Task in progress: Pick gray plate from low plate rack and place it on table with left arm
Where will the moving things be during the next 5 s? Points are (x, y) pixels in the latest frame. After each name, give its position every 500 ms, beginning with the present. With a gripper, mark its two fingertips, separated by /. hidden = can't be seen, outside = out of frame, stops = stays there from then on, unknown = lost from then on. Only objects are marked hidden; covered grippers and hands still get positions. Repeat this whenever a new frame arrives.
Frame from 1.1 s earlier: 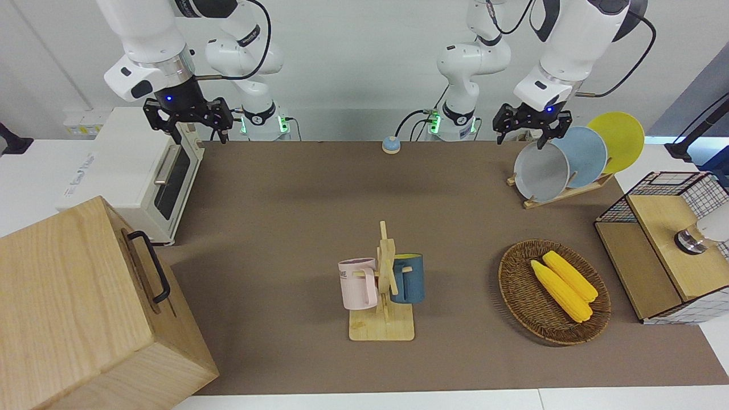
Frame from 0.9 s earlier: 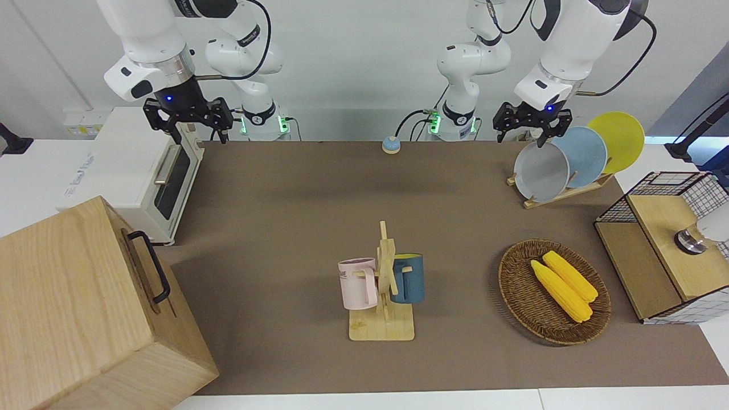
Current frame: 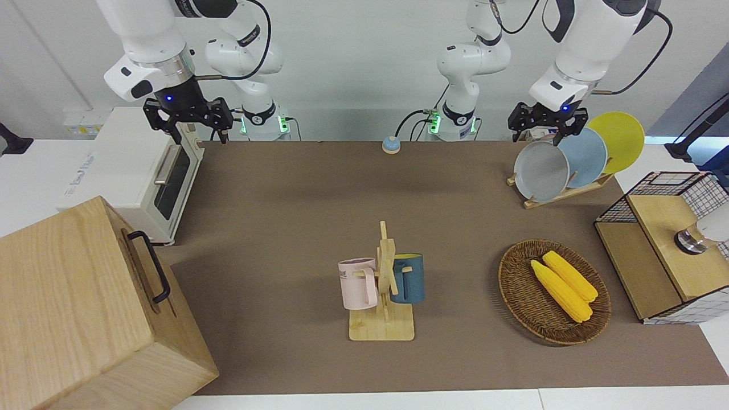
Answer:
gray plate: (541, 172) (541, 172) (541, 172) (541, 172) (541, 172) (541, 172) (541, 172) (542, 170) (543, 166) (545, 153) (529, 153)
right gripper: (515, 140)/(556, 145) (532, 139)/(573, 144) (565, 142)/(605, 145) (563, 150)/(601, 152) (560, 157)/(598, 159) (551, 164)/(587, 167) (548, 169)/(576, 171) (552, 170)/(568, 171) (557, 167)/(562, 167) (559, 154)/(564, 155) (545, 153)/(549, 155)

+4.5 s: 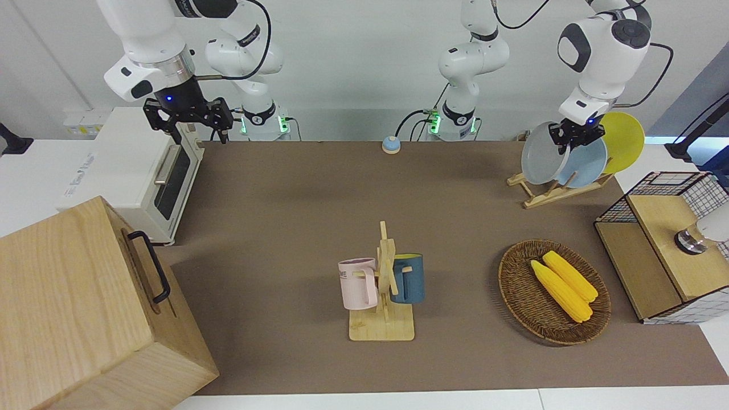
gray plate: (546, 153) (528, 154) (510, 155) (492, 159) (474, 167) (461, 177) (461, 179) (461, 185) stops
right gripper: (559, 153)/(564, 154) (544, 153)/(548, 155) (529, 154)/(533, 156) (511, 159)/(514, 161) (491, 168)/(495, 170) (477, 179)/(479, 181) (475, 181)/(478, 183) (473, 179)/(495, 187) (484, 177)/(509, 185) (492, 163)/(522, 170) (500, 147)/(535, 154)

